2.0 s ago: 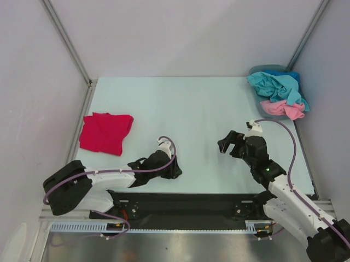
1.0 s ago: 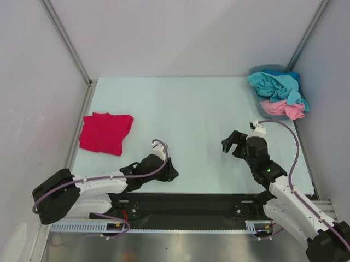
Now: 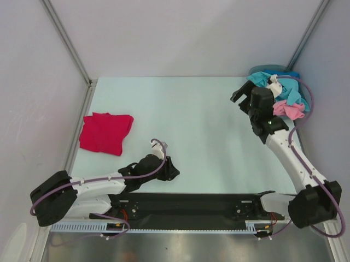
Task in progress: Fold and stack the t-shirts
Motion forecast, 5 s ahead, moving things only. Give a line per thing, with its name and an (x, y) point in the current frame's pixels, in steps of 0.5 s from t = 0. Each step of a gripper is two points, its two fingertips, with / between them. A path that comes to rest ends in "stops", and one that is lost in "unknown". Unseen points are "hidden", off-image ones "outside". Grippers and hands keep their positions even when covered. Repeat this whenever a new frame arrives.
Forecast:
pink t-shirt: (283, 109) (283, 109) (283, 109) (283, 109) (283, 109) (283, 109) (282, 108) (282, 108) (272, 103) (251, 92) (237, 102)
translucent blue bin: (278, 93) (278, 93) (278, 93) (278, 93) (278, 93) (278, 93) (278, 93) (278, 93) (276, 93) (271, 93) (271, 93)
turquoise t-shirt: (277, 89) (277, 89) (277, 89) (277, 89) (277, 89) (277, 89) (277, 89) (277, 89) (275, 88) (270, 88) (271, 92)
robot's right gripper: (235, 93)/(250, 105) (264, 90)/(279, 103) (278, 104)/(291, 117) (280, 105)/(291, 117) (273, 100)/(284, 113) (271, 99)/(281, 111) (271, 103)/(279, 112) (275, 106)/(275, 106) (266, 97)/(266, 97) (263, 76)/(263, 76) (233, 82)/(233, 82)

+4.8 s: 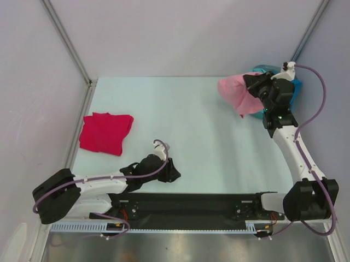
pink t-shirt: (242, 94) (228, 118) (214, 140) (218, 140) stops
translucent blue bin: (271, 93) (271, 93) (271, 93) (271, 93) (271, 93) (271, 93) (272, 93) (275, 93) (278, 93) stops
robot's left gripper: (175, 173)/(180, 174) (178, 172)/(183, 173) (181, 172)/(186, 173) (181, 173)/(186, 174) (181, 174)/(187, 175) (182, 172)/(187, 173) (180, 172)/(185, 173) (174, 171)/(179, 172) (172, 172)/(178, 173) (172, 172)/(178, 174) (181, 164)/(187, 166)
robot's right gripper: (246, 77)/(247, 77) (223, 111)/(224, 111) (205, 144)/(205, 144) (200, 129)/(214, 133) (211, 95)/(224, 103) (211, 111)/(223, 120) (212, 103)/(223, 110) (223, 96)/(234, 104) (233, 97)/(244, 105) stops

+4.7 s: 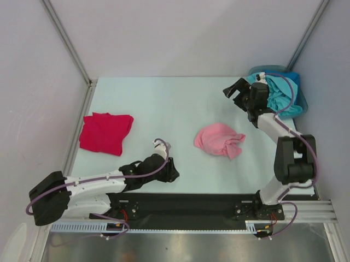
pink t-shirt: (219, 140) (219, 140) (219, 140) (219, 140) (219, 140) (219, 140) (222, 139) (217, 128) (203, 116) (198, 134) (201, 132)
robot's left gripper: (173, 173)/(179, 174) (183, 165)/(189, 166) (183, 168)/(189, 170) (184, 169)/(190, 171) (196, 148)/(208, 150) (203, 145)/(214, 147) (216, 141)/(216, 141) (213, 126)/(213, 126) (208, 85)/(208, 85) (201, 124)/(201, 124) (198, 111)/(198, 111)
robot's right gripper: (225, 90)/(237, 100) (233, 112)/(244, 121) (227, 133)/(238, 142) (222, 134)/(233, 142) (221, 128)/(233, 136) (223, 129)/(236, 136) (227, 131)/(240, 138) stops

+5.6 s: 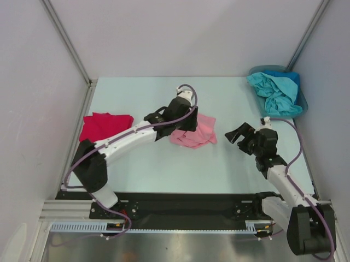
pink t-shirt: (194, 130) (193, 129) (193, 129) (193, 129) (195, 127) (196, 132) (193, 139) (178, 141) (165, 139) (169, 130) (170, 128)
robot's left gripper: (186, 122)/(197, 124) (181, 128)/(192, 130) (176, 149)/(186, 151) (174, 148)/(184, 151) (175, 150)/(184, 153) (179, 154)/(188, 156) (181, 155)/(190, 158) (181, 155)/(190, 158) (177, 147)/(187, 148) (177, 156)/(186, 158) (172, 167)/(180, 170)
robot's right gripper: (226, 134)/(237, 142) (213, 143)/(225, 150) (207, 134)/(217, 140) (210, 138)/(211, 139) (217, 128)/(217, 128) (204, 111)/(204, 111) (174, 128)/(174, 128) (155, 133)/(155, 133) (136, 129)/(136, 129) (148, 101)/(148, 101) (152, 102)/(152, 102)

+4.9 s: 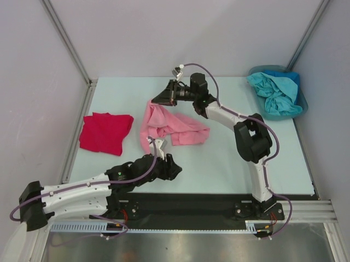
robot's left gripper: (173, 166)/(181, 168) (172, 176)/(181, 179) (171, 176)/(180, 179) (172, 177)/(180, 180) (172, 176)/(181, 179) (171, 161)/(182, 163) (151, 140)/(161, 138) (155, 144)/(165, 142) stops
robot's right gripper: (152, 102)/(152, 102) (147, 96)/(147, 96) (140, 104)/(140, 104) (136, 111)/(137, 115) (152, 96)/(159, 99) (190, 122)/(200, 125) (201, 132)/(211, 135) (203, 135)/(212, 138) (197, 142)/(202, 144) (196, 143)/(201, 145) (201, 139)/(206, 141)

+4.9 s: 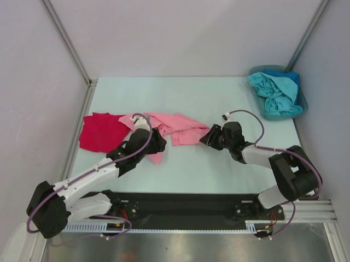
pink t-shirt: (164, 130) (164, 130) (168, 128) (175, 125) (179, 121) stops
robot's left gripper: (156, 142)/(165, 141) (155, 144)/(164, 143) (155, 144)/(164, 143) (155, 145)/(164, 144) (156, 147)/(164, 146) (158, 150)/(166, 149) (160, 154)/(168, 153) (160, 153)/(169, 153) (160, 154)/(168, 154) (157, 155)/(165, 155) (157, 155)/(165, 155)
robot's right gripper: (201, 140)/(206, 142) (199, 138)/(199, 138) (213, 116)/(213, 116) (226, 110)/(226, 110) (230, 98)/(230, 98) (223, 96)/(226, 100) (224, 94)/(233, 103) (229, 113)/(237, 122) (226, 115)/(231, 122) (222, 113)/(226, 119) (221, 110)/(227, 116)

